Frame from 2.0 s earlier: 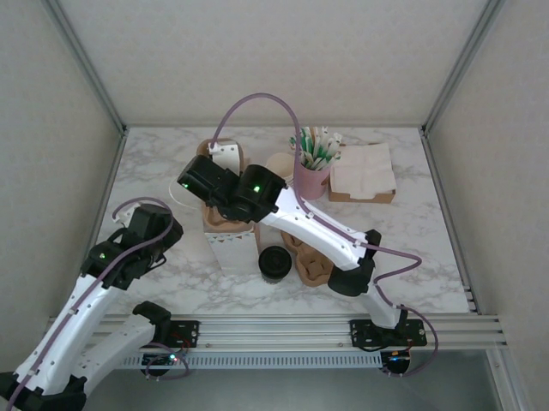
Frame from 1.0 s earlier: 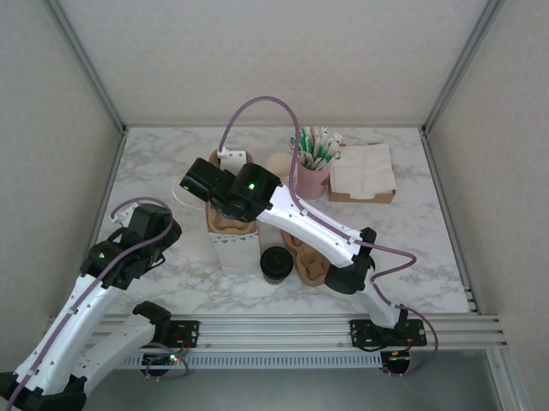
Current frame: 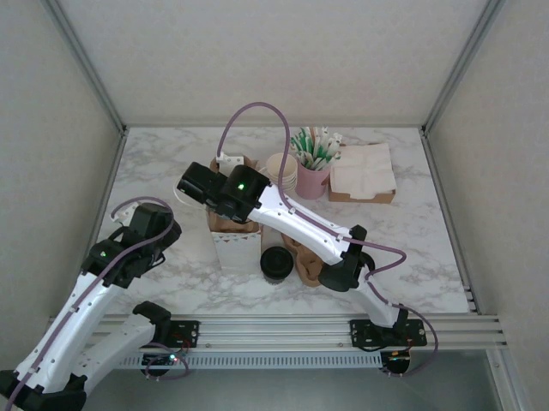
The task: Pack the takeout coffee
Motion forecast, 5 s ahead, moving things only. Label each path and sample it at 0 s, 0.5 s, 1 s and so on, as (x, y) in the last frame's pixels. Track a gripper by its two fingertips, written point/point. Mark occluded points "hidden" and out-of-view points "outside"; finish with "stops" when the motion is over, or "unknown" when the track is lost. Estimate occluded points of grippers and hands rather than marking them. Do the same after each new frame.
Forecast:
brown pulp cup carrier: (234, 196) (234, 198) (234, 200) (234, 201) (236, 200) (237, 200) (234, 201) (231, 202) (229, 204) (228, 205) hidden
printed paper bag: (235, 218) (235, 218) (235, 218) (235, 218) (237, 218) (238, 217) (233, 216) (229, 215) (226, 215) (224, 214) (217, 213)
robot's left gripper: (151, 236)/(168, 223) (151, 236)/(168, 223) (151, 236)/(168, 223) (151, 236)/(168, 223) (151, 236)/(168, 223) (151, 236)/(168, 223) (150, 235)/(167, 223) (131, 205)/(159, 187) (157, 197)/(182, 184) (163, 197)/(167, 195) (152, 206)/(152, 206)
robot's right gripper: (229, 193)/(238, 193) (229, 193)/(237, 193) (229, 192)/(237, 192) (233, 197)/(240, 197) (235, 197)/(242, 198) (237, 198)/(243, 199) (236, 203)/(242, 204) (232, 204)/(237, 205) (230, 204)/(234, 204) (217, 194)/(224, 194) (208, 182)/(217, 181)

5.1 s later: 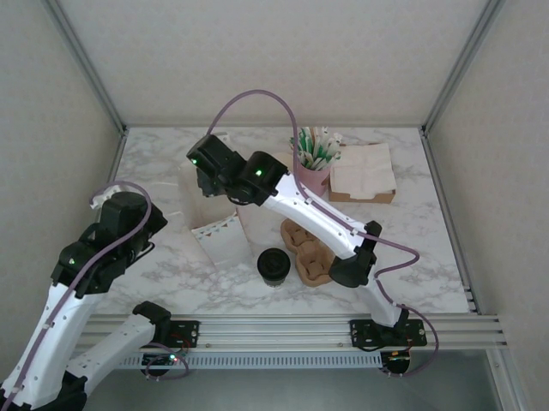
brown pulp cup carrier: hidden hidden hidden hidden hidden hidden hidden (220, 206) (215, 194) (210, 182) (217, 183)
printed paper bag: (216, 213) (220, 212) (216, 212) (217, 210) (217, 210) (217, 210) (218, 202) (217, 193) (212, 183) (208, 173) (211, 176)
robot's left gripper: (151, 208)/(152, 208) (170, 203)/(170, 203) (159, 199)/(176, 184) (133, 176)/(164, 162) (165, 167)/(189, 162) (178, 161)/(201, 163) (195, 165)/(195, 165) (188, 151)/(188, 151) (181, 146)/(181, 146) (173, 145)/(173, 145) (176, 146)/(176, 146)
robot's right gripper: (208, 177)/(217, 176) (200, 167)/(214, 163) (211, 152)/(225, 149) (217, 157)/(230, 153) (226, 167)/(239, 163) (225, 174)/(237, 170) (222, 181)/(234, 176) (214, 194)/(225, 188) (211, 198)/(219, 193) (214, 207)/(221, 203) (217, 198)/(225, 195)

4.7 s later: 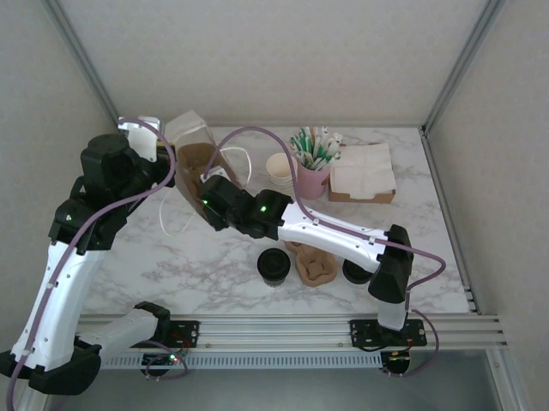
brown pulp cup carrier: (208, 177) (223, 187) (220, 192) (217, 193) (215, 195) (219, 196) (229, 198) (218, 199) (213, 206) stops
printed paper bag: (206, 169) (214, 182) (215, 192) (216, 195) (216, 197) (216, 198) (218, 198) (214, 195) (210, 203) stops
robot's left gripper: (172, 145)/(172, 145) (179, 151)/(179, 151) (182, 162)/(182, 162) (181, 166)/(181, 166) (184, 169)/(184, 169) (187, 171)/(187, 171) (183, 175)/(183, 175) (176, 182)/(176, 182) (176, 185)/(176, 185) (177, 189)/(177, 189) (176, 195)/(176, 195)
robot's right gripper: (213, 207)/(221, 203) (215, 193)/(224, 191) (212, 207)/(222, 206) (213, 209)/(224, 208) (212, 208)/(229, 207) (215, 208)/(224, 208) (217, 200)/(228, 200) (207, 200)/(223, 200) (208, 212)/(223, 214) (225, 226)/(239, 231) (228, 222)/(242, 228)

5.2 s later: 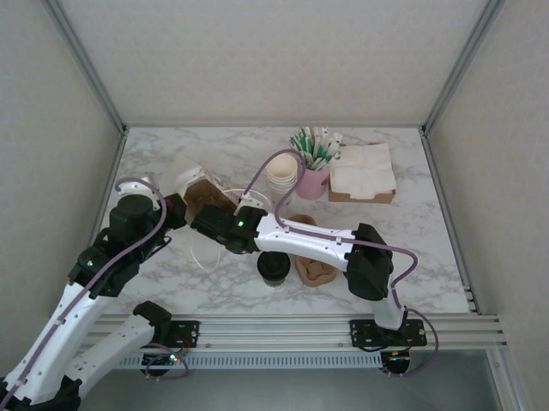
brown pulp cup carrier: (213, 208) (215, 208) (215, 207) (223, 211) (229, 210) (233, 199) (235, 180) (235, 170) (235, 165) (232, 158) (228, 151)
printed paper bag: (205, 200) (204, 202) (205, 202) (211, 205) (216, 202) (217, 194) (215, 193) (213, 199) stops
robot's left gripper: (179, 196)/(179, 196) (182, 198)/(182, 198) (181, 199)/(181, 199) (177, 191)/(177, 191) (180, 184)/(180, 184) (182, 175)/(182, 175) (187, 167)/(187, 167) (164, 164)/(183, 157) (146, 174)/(161, 145) (199, 173)/(196, 141) (213, 163)/(210, 142)
robot's right gripper: (230, 223)/(243, 229) (233, 221)/(238, 224) (235, 219)/(237, 220) (234, 209)/(235, 210) (229, 202)/(230, 202) (229, 197)/(230, 197) (239, 176)/(240, 177) (248, 165)/(248, 165) (251, 166)/(251, 166) (261, 149)/(262, 149) (255, 149)/(255, 149)

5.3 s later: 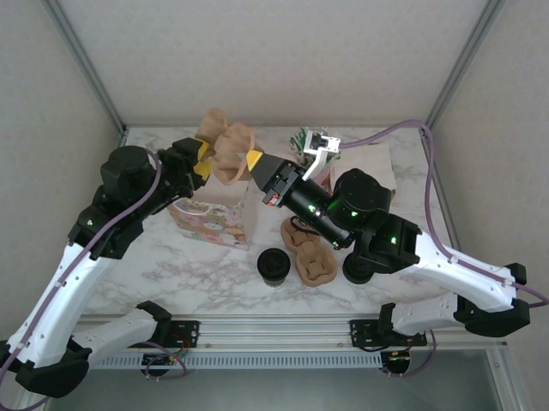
brown pulp cup carrier: (226, 146) (223, 150) (219, 152) (211, 150) (213, 154) (237, 162) (254, 168) (262, 170) stops
robot's left gripper: (211, 158)/(209, 145) (209, 154)/(208, 148) (204, 152)/(204, 149) (188, 148)/(189, 145) (195, 143)/(196, 141) (219, 150)/(221, 149) (232, 151)/(234, 150) (239, 153)/(241, 152) (244, 154)/(245, 154) stops
robot's right gripper: (250, 155)/(250, 155) (249, 168)/(249, 168) (250, 169)/(266, 172) (244, 155)/(275, 139) (213, 176)/(228, 161) (240, 173)/(256, 163) (250, 175)/(267, 169) (254, 180)/(272, 174) (257, 181)/(276, 174) stops

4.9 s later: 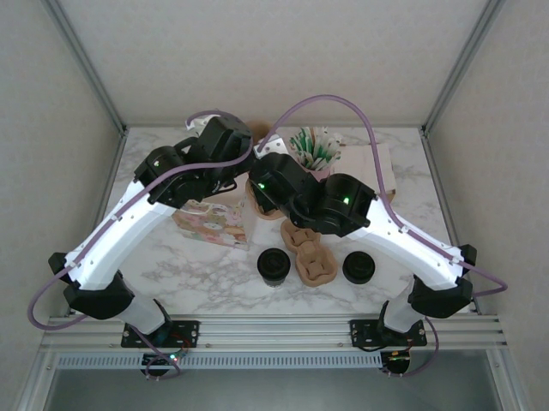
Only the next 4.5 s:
brown pulp cup carrier: (266, 172) (263, 171) (261, 170) (257, 173) (251, 175) (243, 179) (232, 177) (214, 164) stops
printed paper bag: (209, 203) (209, 203) (209, 203) (209, 203) (210, 202) (215, 199) (226, 193) (231, 197) (234, 204) (231, 205)
robot's left gripper: (244, 154)/(246, 153) (216, 154)/(246, 141) (123, 208)/(145, 188) (140, 213)/(156, 189) (161, 199)/(169, 187) (175, 188)/(175, 187) (189, 178)/(189, 178) (193, 168)/(194, 168) (197, 176)/(200, 175) (171, 175)/(193, 166)
robot's right gripper: (259, 178)/(274, 172) (262, 181)/(275, 175) (260, 180)/(273, 175) (256, 182)/(268, 177) (253, 185)/(265, 179) (245, 189)/(257, 182) (238, 188)/(249, 181) (213, 175)/(224, 167) (215, 174)/(226, 167) (218, 174)/(229, 167)

